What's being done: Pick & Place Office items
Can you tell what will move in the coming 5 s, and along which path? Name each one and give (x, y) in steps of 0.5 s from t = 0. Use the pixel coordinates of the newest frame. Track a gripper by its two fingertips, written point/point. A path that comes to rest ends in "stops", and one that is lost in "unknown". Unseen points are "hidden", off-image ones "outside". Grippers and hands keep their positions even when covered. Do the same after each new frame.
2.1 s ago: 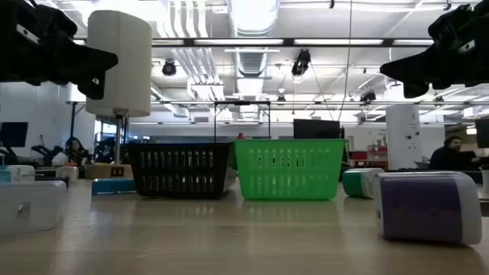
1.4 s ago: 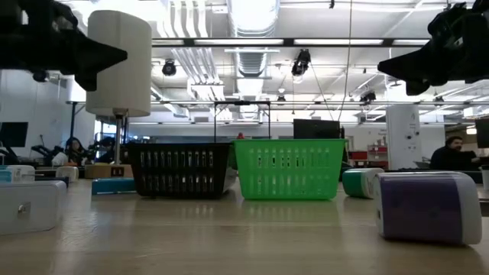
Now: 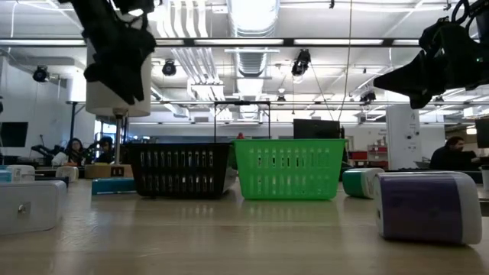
robot's left gripper: (133, 106)/(141, 103) (137, 125)/(149, 119) (141, 149)/(154, 145) (150, 155)/(163, 153) (147, 165)/(160, 164) (147, 171)/(160, 171) (144, 177)/(158, 177) (147, 177)/(158, 178) (150, 177)/(156, 177) (164, 158)/(170, 157) (183, 100)/(188, 96)

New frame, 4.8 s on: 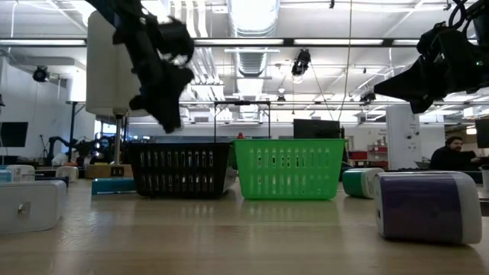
white charger plug: (173, 123) (195, 60) (196, 42) hidden hidden hidden (189, 31) (187, 70) (181, 86) (188, 110) (192, 129)
robot's left gripper: (172, 127)/(177, 124) (197, 67)/(200, 61) (198, 48)/(200, 42) (204, 28)/(203, 19) outside (188, 4)/outside (192, 44)/(193, 33) (190, 80)/(192, 71) (184, 95)/(187, 87) (194, 118)/(197, 112) (194, 139)/(196, 135)

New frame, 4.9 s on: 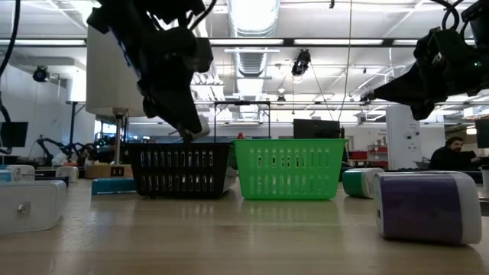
robot's left gripper: (194, 137)/(196, 133) (188, 143)/(191, 137) (200, 130)/(203, 117) (196, 79)/(193, 57) (137, 72)/(125, 47) (118, 85)/(103, 67) (103, 92)/(86, 79) (98, 94)/(78, 83) (99, 97)/(81, 90) (91, 98)/(69, 93) (90, 98)/(67, 93)
robot's right gripper: (373, 95)/(373, 96) (373, 95)/(373, 96) (373, 95)/(373, 96) (373, 96)/(373, 97) (375, 92)/(375, 93) (394, 90)/(395, 91) (447, 137)/(448, 137) (457, 144)/(459, 146) (447, 140)/(461, 149) (433, 169)/(457, 172) (401, 166)/(428, 172)

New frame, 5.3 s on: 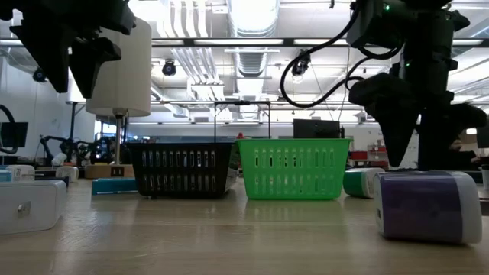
light grey stapler: hidden hidden hidden hidden hidden (393, 137) (354, 82) (338, 66) (322, 69) (311, 93) (306, 129)
robot's left gripper: (88, 98)/(65, 93) (87, 98)/(65, 94) (86, 98)/(63, 94) (84, 99)/(61, 94) (84, 99)/(61, 94) (84, 98)/(62, 94) (136, 91)/(122, 88) (135, 80)/(123, 68) (142, 62)/(130, 42) stops
robot's right gripper: (395, 166)/(423, 171) (393, 166)/(422, 171) (396, 190)/(424, 192) (406, 195)/(429, 194) (407, 184)/(420, 183) (390, 140)/(397, 140) (353, 73)/(356, 79) (337, 70)/(338, 79) (322, 68)/(320, 79) (305, 100)/(305, 109) (285, 124)/(288, 131)

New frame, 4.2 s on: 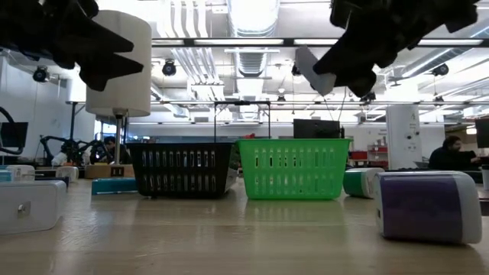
light grey stapler: (315, 71) (309, 107) (303, 143) (298, 176) (298, 183) hidden hidden hidden hidden hidden hidden
robot's right gripper: (313, 75)/(311, 86) (293, 108)/(294, 117) (287, 141)/(291, 146) (289, 162)/(293, 164) (286, 160)/(293, 164) (302, 107)/(309, 105) (357, 119)/(366, 122) (351, 117)/(360, 121) (346, 111)/(353, 115) (357, 115)/(367, 122) (354, 127)/(370, 135)

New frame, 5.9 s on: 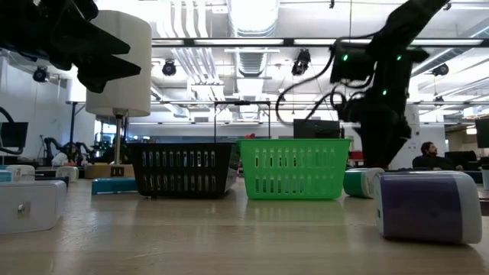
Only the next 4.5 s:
black stapler: hidden hidden hidden hidden (353, 137) (327, 90) (301, 69) (294, 134) (295, 155) (296, 167)
robot's left gripper: (140, 69)/(129, 51) (140, 70)/(129, 51) (139, 73)/(128, 53) (139, 73)/(128, 54) (138, 75)/(128, 55) (138, 75)/(128, 55) stops
robot's right gripper: (368, 174)/(380, 173) (354, 184)/(364, 180) (356, 186)/(365, 181) (358, 185)/(365, 181) (354, 135)/(361, 138) (312, 60)/(312, 76) (298, 66)/(295, 86) (287, 132)/(287, 146) (283, 140)/(283, 152) (286, 144)/(286, 157)

